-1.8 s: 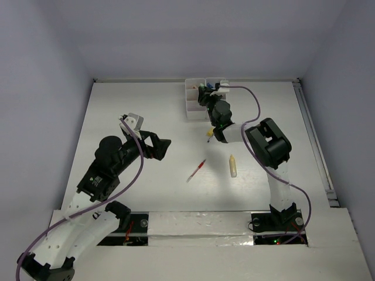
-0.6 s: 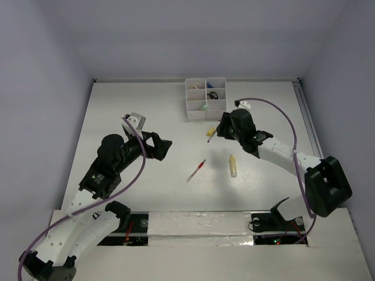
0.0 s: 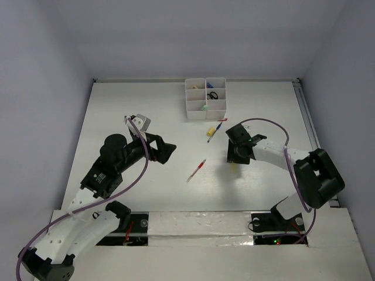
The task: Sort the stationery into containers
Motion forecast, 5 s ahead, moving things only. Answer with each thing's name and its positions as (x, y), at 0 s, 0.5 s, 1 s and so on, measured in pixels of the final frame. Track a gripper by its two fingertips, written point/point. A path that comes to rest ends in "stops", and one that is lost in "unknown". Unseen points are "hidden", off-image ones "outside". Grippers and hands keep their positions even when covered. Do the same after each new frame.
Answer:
yellow highlighter body: (233, 166) (208, 145) (183, 125) (175, 128) (168, 131) (166, 130) (166, 129) stops
robot's left gripper: (158, 136)/(176, 146) (165, 140)/(181, 151) (168, 142)/(179, 147) (164, 140)/(173, 143) (165, 139)/(169, 140) (166, 139)/(168, 139) stops
robot's right gripper: (230, 161)/(239, 162) (225, 150)/(228, 151) (181, 119)/(184, 119) (170, 121)/(173, 121) (165, 128)/(167, 127) (162, 127)/(165, 127) (162, 128)/(168, 126) (204, 121)/(205, 121) (205, 126)/(212, 126) (206, 129)/(214, 129) (206, 131)/(214, 131)

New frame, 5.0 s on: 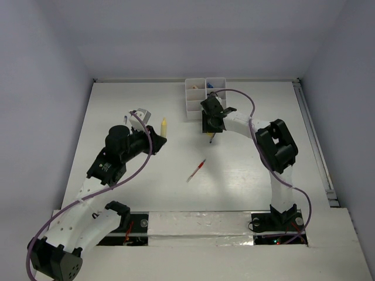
yellow highlighter body: (163, 129) (163, 129) (164, 129) (168, 130) (168, 130) (168, 130) (164, 128) (157, 125) (147, 124) (144, 124) (149, 124)
yellow highlighter cap: (210, 132) (209, 131) (202, 132) (184, 127) (181, 144) (178, 153) (179, 152) (179, 152) (180, 152) (181, 151) (186, 148)
robot's left gripper: (164, 138)/(165, 139) (163, 138)/(165, 138) (163, 138)/(165, 138) (168, 139)/(169, 139) (168, 139)/(169, 139) (168, 139)/(170, 140) (169, 139)/(170, 140) (160, 133)/(162, 134) (148, 131)/(150, 132) (146, 131)/(148, 132) (150, 132)/(152, 133)
robot's right gripper: (206, 131)/(214, 131) (207, 131)/(210, 131) (199, 133)/(202, 133) (181, 126)/(183, 126) (180, 144)/(182, 145) (178, 152)/(181, 152) (183, 147)/(189, 147) (177, 148)/(185, 145) (176, 150)/(183, 145) (179, 149)/(182, 147) (183, 150)/(186, 148)

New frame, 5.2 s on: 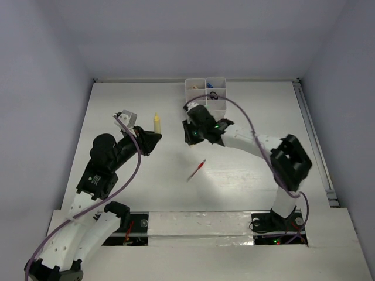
yellow highlighter body: (157, 125) (170, 127) (177, 130) (177, 130) (177, 131) (177, 131) (176, 130) (177, 130) (179, 131) (181, 134) (182, 135)
yellow highlighter cap: (191, 142) (186, 112) (184, 99) (181, 104) (179, 107) (175, 110) (174, 112) (176, 114) (179, 117) (182, 119) (183, 120)
robot's left gripper: (158, 133)/(160, 134) (175, 133)/(176, 134) (179, 136)/(180, 138) (179, 137)/(180, 138) (180, 137)/(180, 138) (179, 137)/(179, 138) (178, 136)/(178, 138) (178, 136)/(179, 137) (180, 138)/(181, 139) (182, 140)/(182, 142) (183, 141)/(183, 142)
robot's right gripper: (186, 140)/(189, 139) (182, 103)/(184, 103) (182, 94)/(182, 93) (178, 100)/(177, 99) (178, 102)/(177, 101) (174, 105)/(173, 104) (173, 109)/(171, 108) (174, 112)/(173, 111) (178, 116)/(176, 115) (178, 121)/(177, 119) (181, 121)/(180, 120)

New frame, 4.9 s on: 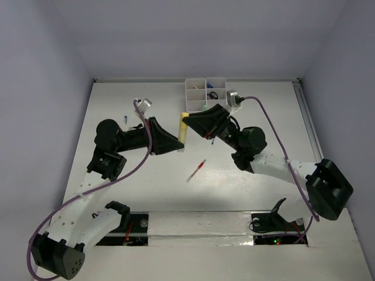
yellow highlighter body: (182, 136) (180, 136) (187, 108) (192, 98) (195, 98) (195, 101) (196, 106) stops
yellow highlighter cap: (184, 121) (181, 122) (189, 95) (194, 87) (197, 87) (198, 90) hidden (202, 104) stops
robot's left gripper: (183, 141)/(183, 142) (173, 132)/(177, 136) (153, 133)/(171, 141) (148, 134)/(167, 140) (148, 134)/(168, 140) (148, 134)/(168, 140) (146, 133)/(165, 138) (139, 132)/(159, 131) (129, 116)/(135, 114) (123, 114)/(129, 113) (122, 115)/(127, 115)
robot's right gripper: (180, 122)/(180, 121) (179, 117)/(180, 117) (191, 91)/(192, 91) (194, 83)/(196, 83) (195, 85)/(198, 85) (196, 88)/(199, 87) (193, 90)/(201, 89) (200, 83)/(204, 83) (211, 107)/(211, 107) (218, 123)/(218, 123) (218, 126)/(218, 126)

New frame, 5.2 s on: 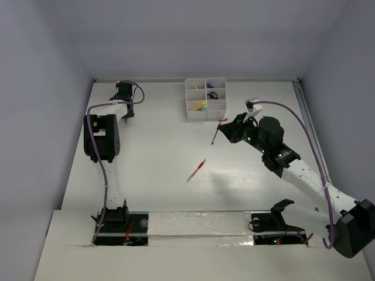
blue pen: (216, 133) (216, 133) (216, 133) (216, 133) (216, 133) (216, 133) (216, 132) (218, 133) (210, 133) (200, 134) (196, 135)
blue pen cap: (125, 120) (130, 121) (167, 127) (184, 132) (186, 136) hidden hidden (186, 138) stops
robot's left gripper: (121, 117)/(126, 117) (123, 118)/(125, 118) (172, 120)/(174, 120) (186, 128)/(187, 128) (184, 133)/(188, 133) (179, 132)/(189, 132) (181, 142)/(191, 144) (179, 145)/(189, 148) (186, 149)/(195, 153) (197, 148)/(202, 150) (199, 145)/(203, 146)
robot's right gripper: (218, 127)/(218, 127) (219, 127)/(219, 127) (221, 127)/(222, 127) (222, 133)/(229, 133) (219, 132)/(227, 132) (219, 128)/(222, 128) (217, 127)/(220, 127) (218, 127)/(218, 127) (221, 126)/(221, 126) (199, 127)/(199, 127) (197, 130)/(197, 130)

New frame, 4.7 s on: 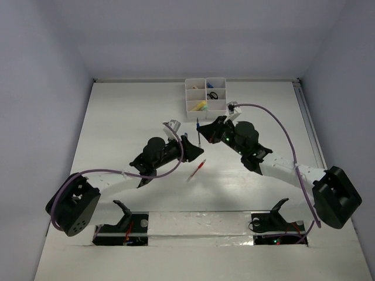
blue pen: (199, 133) (195, 136) (189, 138) (172, 136) (168, 137) (169, 137) (170, 138) (180, 143) (185, 145) stops
blue pen cap: (186, 138) (186, 138) (186, 138) (186, 138) (186, 138) (186, 137) (188, 134) (189, 121) (186, 117) (182, 125) (182, 126)
robot's left gripper: (198, 148)/(203, 149) (201, 144)/(202, 144) (189, 143)/(190, 143) (170, 140)/(171, 140) (172, 142)/(173, 142) (173, 142)/(174, 142) (171, 142)/(172, 143) (181, 147)/(182, 148) (188, 152)/(189, 152) stops
robot's right gripper: (198, 127)/(198, 127) (197, 130)/(197, 130) (195, 133)/(202, 131) (188, 132)/(196, 131) (184, 136)/(193, 135) (184, 136)/(189, 135) (188, 134)/(188, 134) (192, 123)/(192, 123) (185, 113)/(185, 113) (182, 122)/(182, 122) (182, 123)/(182, 123)

